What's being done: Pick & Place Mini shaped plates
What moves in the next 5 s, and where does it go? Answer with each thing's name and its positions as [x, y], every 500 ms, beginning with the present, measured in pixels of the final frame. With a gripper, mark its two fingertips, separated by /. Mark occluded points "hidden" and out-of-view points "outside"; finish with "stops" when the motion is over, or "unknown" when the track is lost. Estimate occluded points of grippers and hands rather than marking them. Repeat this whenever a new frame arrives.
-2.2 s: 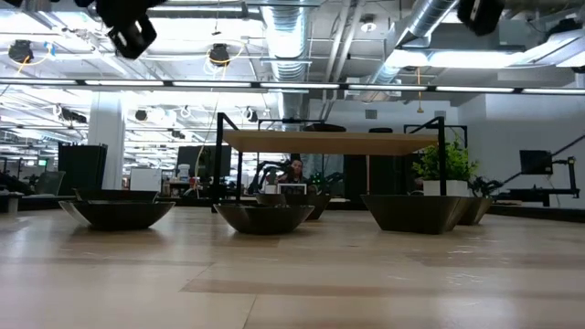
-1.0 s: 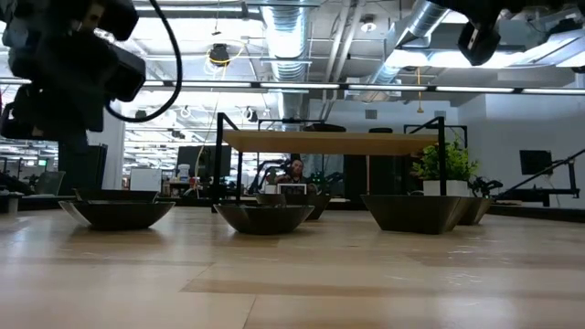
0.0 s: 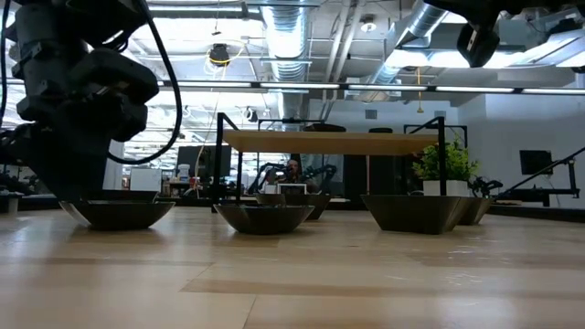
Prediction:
dark shallow mini plate: [117, 215] [119, 215] [120, 215] [127, 170] [217, 65] [247, 36] [251, 32] [250, 34] stops
robot's left gripper: [74, 205]/[92, 193] [74, 215]/[92, 205] [84, 210]/[88, 207] [95, 170]/[96, 170] [195, 65]/[195, 65] [231, 46]/[231, 46] [231, 42]/[231, 42] [229, 46]/[229, 46] stops
robot's right gripper: outside outside outside outside outside outside outside outside outside [258, 3]/[264, 8] [260, 4]/[264, 8]

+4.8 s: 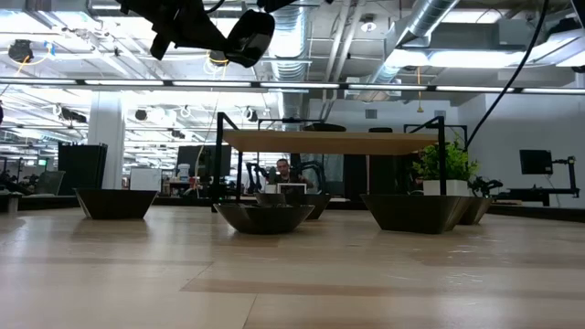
dark shallow mini plate: [249, 38] [249, 37] [250, 36] [252, 36] [253, 36] [268, 45] [286, 58] [303, 71] [312, 88] [320, 104] [319, 115]
robot's left gripper: [229, 48]/[229, 48] [229, 47]/[229, 47] [230, 46]/[230, 46] [231, 45]/[231, 45] [231, 46]/[231, 46] [232, 43]/[235, 37] [218, 19]/[222, 7] [218, 14]/outside [204, 27]/[204, 13] [190, 33]/[188, 18] [189, 38]/[187, 23]
robot's right gripper: [259, 4]/[265, 9] [260, 6]/[264, 9] [260, 7]/[264, 11] [262, 11]/[267, 16] [265, 14]/[265, 14] [265, 14]/[265, 14] [289, 44]/[289, 44] [315, 59]/[315, 59] [331, 84]/[331, 84] [332, 108]/[332, 108] [332, 114]/[332, 114]

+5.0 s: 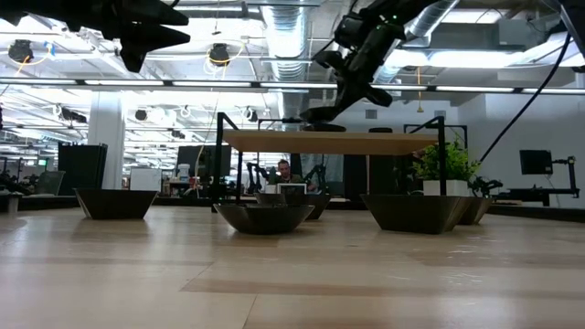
robot's left gripper: [189, 38]/[187, 23] [189, 37]/[187, 22] [189, 37]/[187, 22] [189, 37]/[187, 22] [189, 36]/[187, 21] [189, 35]/[187, 20] [190, 34]/[187, 19] [190, 34]/[187, 19] [187, 25]/[181, 8] [186, 25]/[181, 8] [183, 18]/outside
robot's right gripper: [332, 114]/[332, 114] [336, 124]/[336, 124] [334, 124]/[334, 124] [334, 124]/[334, 124] [333, 123]/[333, 124] [329, 121]/[336, 125] [330, 119]/[337, 122] [326, 56]/[326, 56] [353, 8]/[353, 8] outside [304, 73]/[304, 73]

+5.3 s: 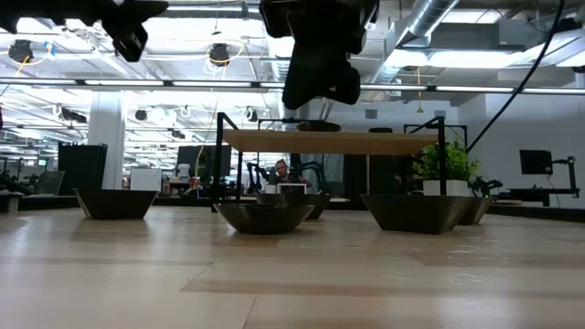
robot's left gripper: [167, 5]/outside [143, 2]/outside outside outside outside outside outside outside stops
robot's right gripper: [287, 103]/[288, 107] [291, 131]/[296, 141] [274, 158]/[280, 165] [274, 172]/[284, 183] [287, 188]/[299, 197] [278, 185]/[294, 194] [288, 201]/[304, 208] [278, 206]/[293, 213] [279, 217]/[293, 223] [289, 220]/[295, 223] [291, 220]/[291, 221]

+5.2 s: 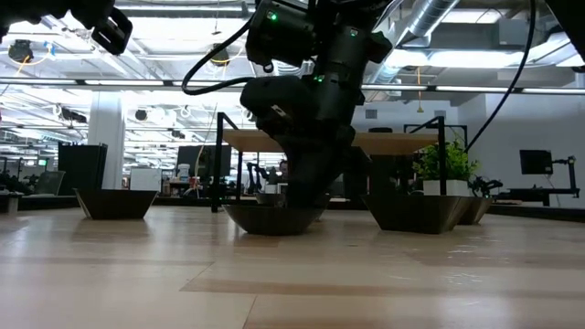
dark curved mini plate: [273, 219] [264, 124] [281, 32] [300, 75] [312, 101] [312, 120] [315, 122] stops
robot's right gripper: [291, 219]/[291, 219] [281, 125]/[281, 125] [300, 35]/[300, 35] [312, 75]/[312, 75] [326, 97]/[326, 97] [323, 119]/[323, 119] [328, 122]/[328, 122] [328, 121]/[328, 122] [331, 122]/[336, 127] [337, 114]/[342, 118] [352, 32]/[352, 32]

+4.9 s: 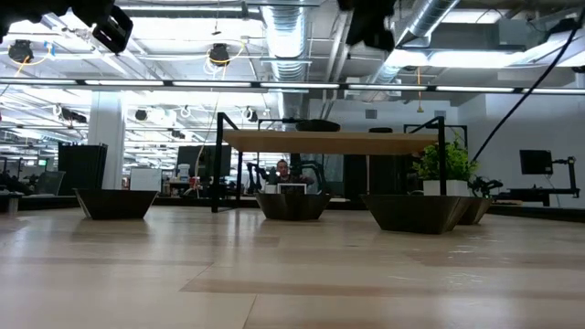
robot's right gripper: [345, 51]/[345, 51] [416, 27]/[416, 27] [481, 101]/[488, 102] [493, 141]/[508, 144] [491, 172]/[507, 175] [467, 165]/[495, 174] [476, 181]/[505, 189] [476, 176]/[502, 185] [467, 189]/[494, 199] [471, 202]/[493, 211] [469, 215]/[480, 219]

